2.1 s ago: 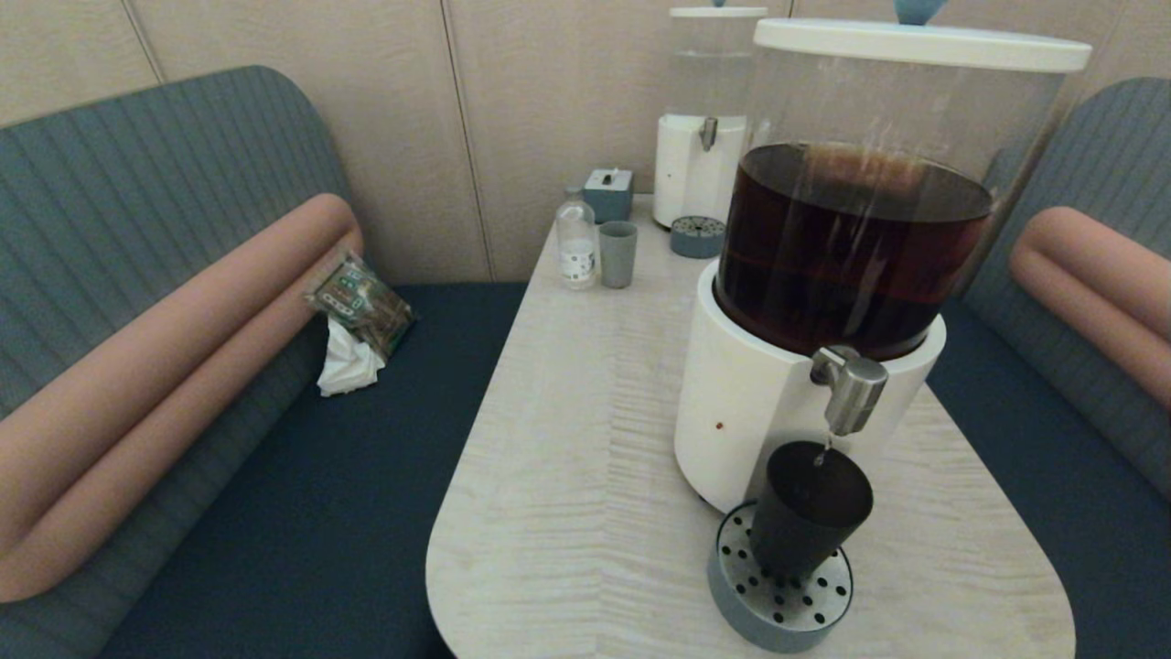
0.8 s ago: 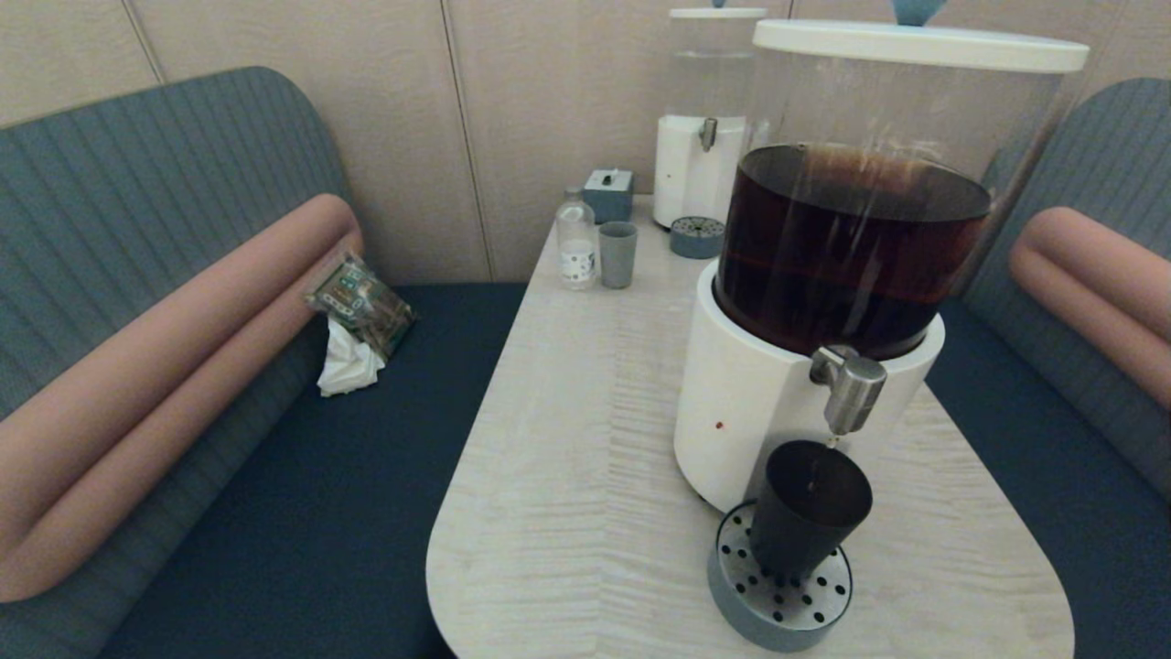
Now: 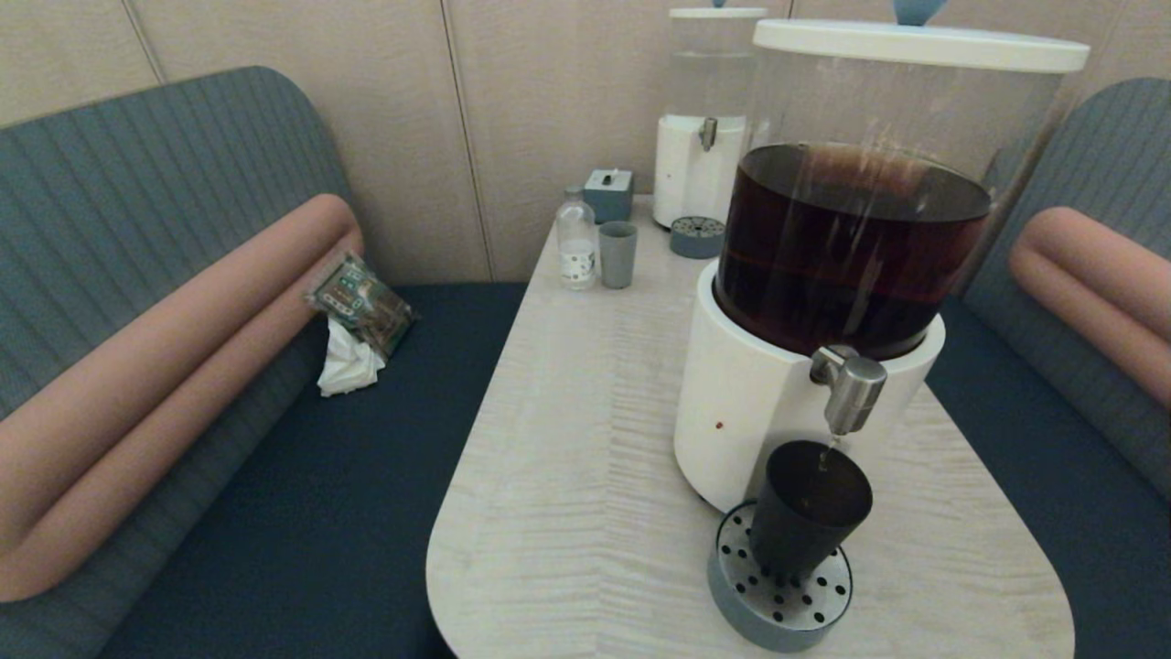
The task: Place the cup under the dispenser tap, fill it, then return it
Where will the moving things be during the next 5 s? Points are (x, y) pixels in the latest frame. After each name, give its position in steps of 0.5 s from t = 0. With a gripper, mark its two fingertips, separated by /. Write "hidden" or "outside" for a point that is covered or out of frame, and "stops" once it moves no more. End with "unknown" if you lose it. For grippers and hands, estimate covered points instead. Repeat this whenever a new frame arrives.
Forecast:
robot's left gripper: outside outside outside outside outside outside (275, 277)/(276, 277) (486, 287)/(486, 287) (659, 326)/(660, 328) (733, 359)/(735, 360) (771, 363)/(773, 365)

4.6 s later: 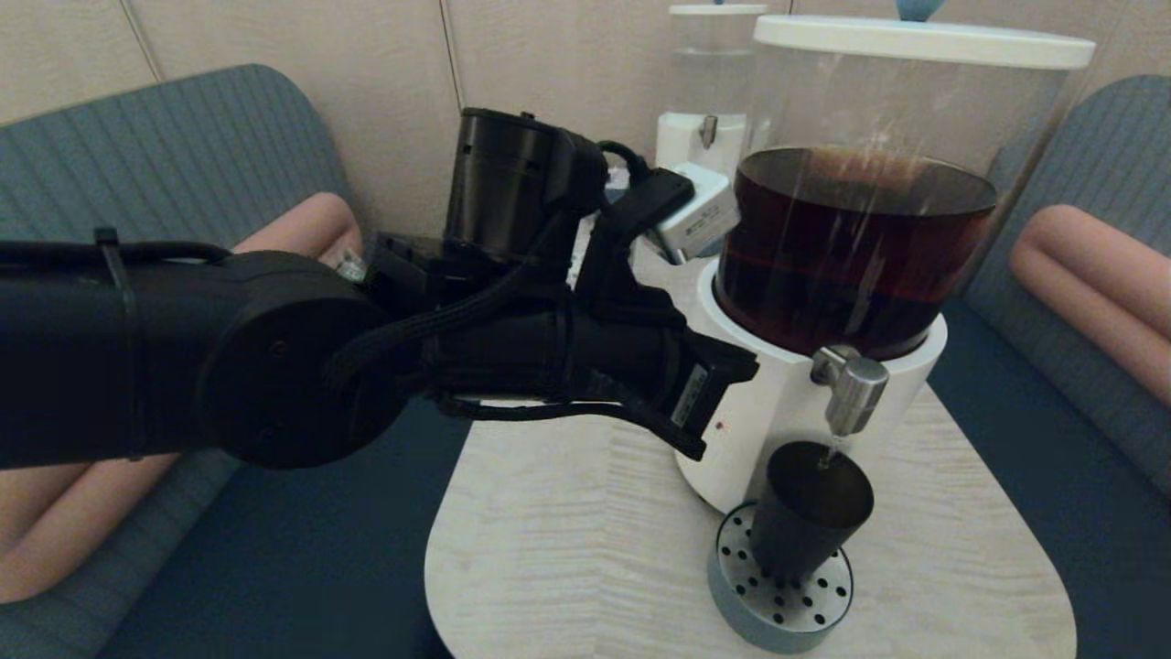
robot's left gripper: (745, 357)/(747, 358) (777, 360)/(779, 361) (786, 352)/(788, 354) (792, 349)/(794, 351) (797, 344)/(799, 346) (807, 341)/(809, 343) (826, 334)/(829, 335) (835, 334)/(837, 335) (837, 337)/(839, 339) (840, 339)/(842, 340) (851, 324)/(853, 326)

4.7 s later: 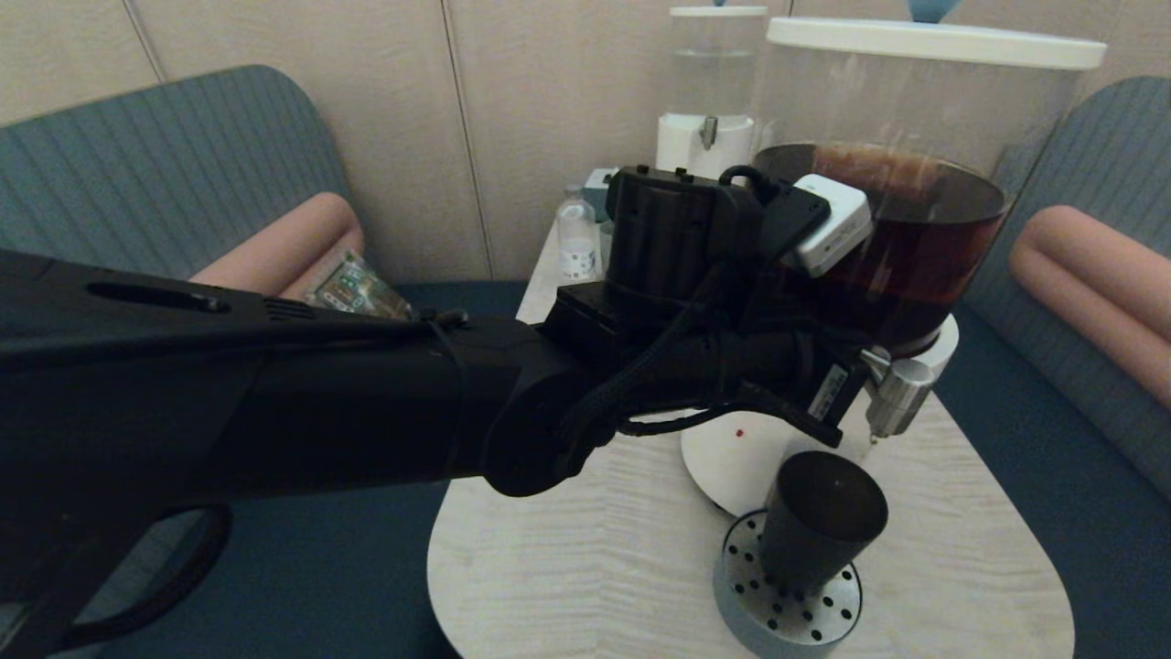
robot's left gripper: (849, 329)/(852, 330) (849, 327)/(851, 328) (815, 362)/(817, 363) (788, 383)/(790, 385) (797, 377)/(799, 378) (810, 377)/(812, 379) (832, 366)/(835, 368) (848, 371)/(850, 373) (859, 360)/(862, 362) stops

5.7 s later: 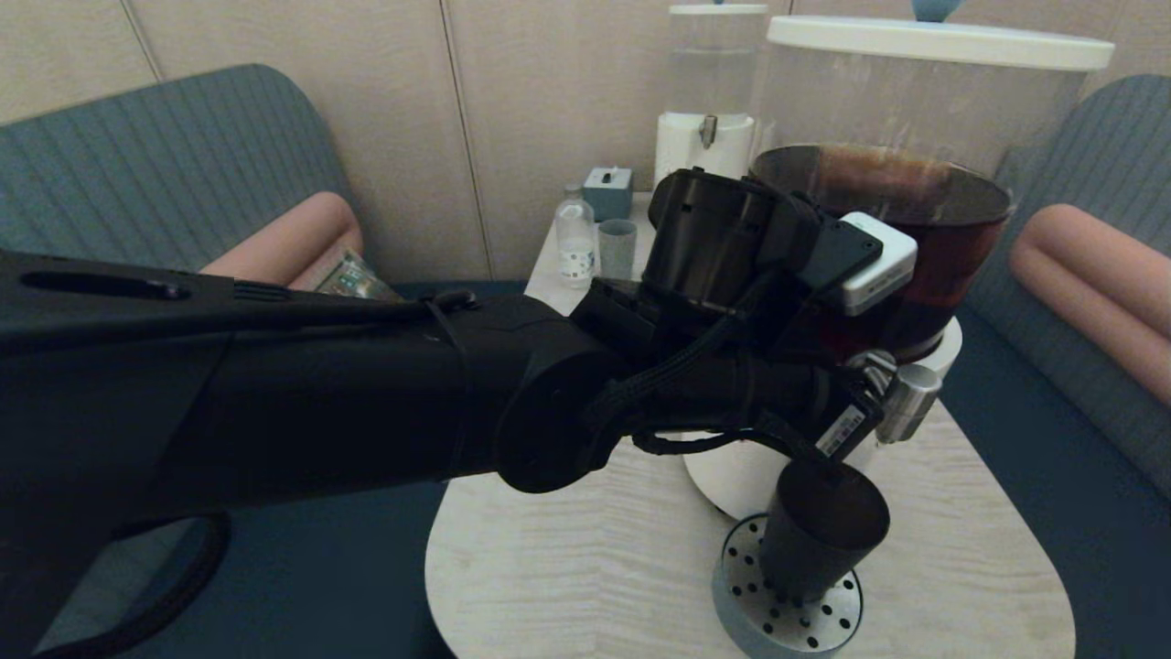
robot's left gripper: (849, 375)/(851, 377) (816, 372)/(819, 374) (745, 393)/(747, 395) (805, 358)/(807, 361) (840, 376)/(842, 379) (847, 366)/(849, 369) (853, 356)/(854, 358) (861, 349)/(863, 351) (870, 345)/(872, 347) (879, 346)/(881, 348) (861, 347)/(862, 349)

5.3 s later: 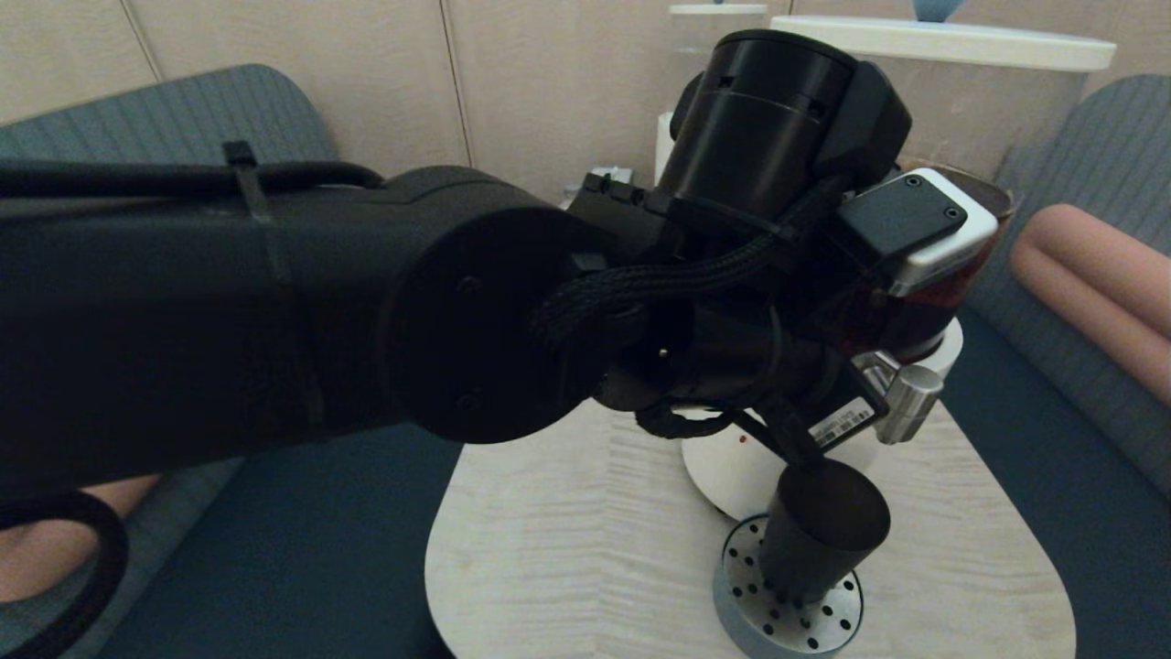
robot's left gripper: (825, 356)/(826, 359) (720, 317)/(722, 319) (471, 147)/(473, 148) (450, 315)/(451, 316) (514, 379)/(516, 381) (537, 389)/(569, 435) (613, 417)/(663, 495) (675, 477)/(729, 580) (735, 463)/(799, 572) (749, 472)/(814, 579) (765, 462)/(835, 566)

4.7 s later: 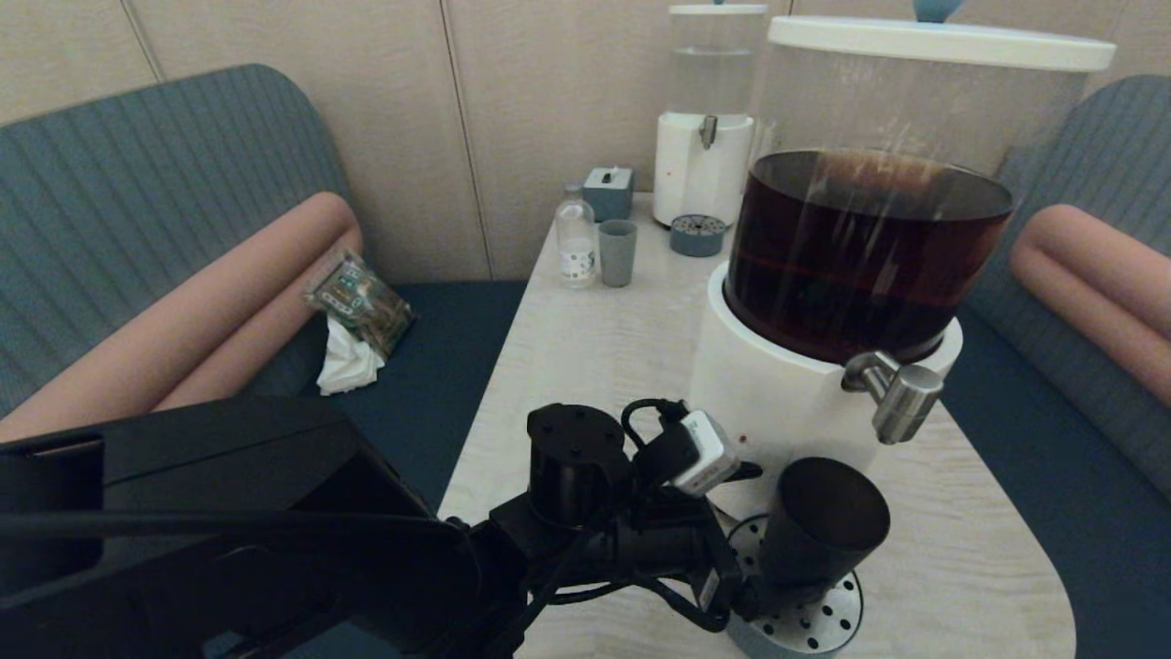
black cup: (823, 527) (823, 527) (822, 525) (821, 522) (820, 520) (818, 518) (814, 512) (807, 508) (779, 491) (706, 436) (618, 368)
robot's left gripper: (756, 468)/(823, 574) (765, 461)/(836, 562) (769, 463)/(840, 563) (773, 460)/(844, 559) (774, 460)/(844, 556) (775, 457)/(846, 552) (782, 466)/(832, 532) (788, 473)/(829, 527) (762, 464)/(807, 518) (687, 411)/(735, 447) (598, 351)/(642, 370)

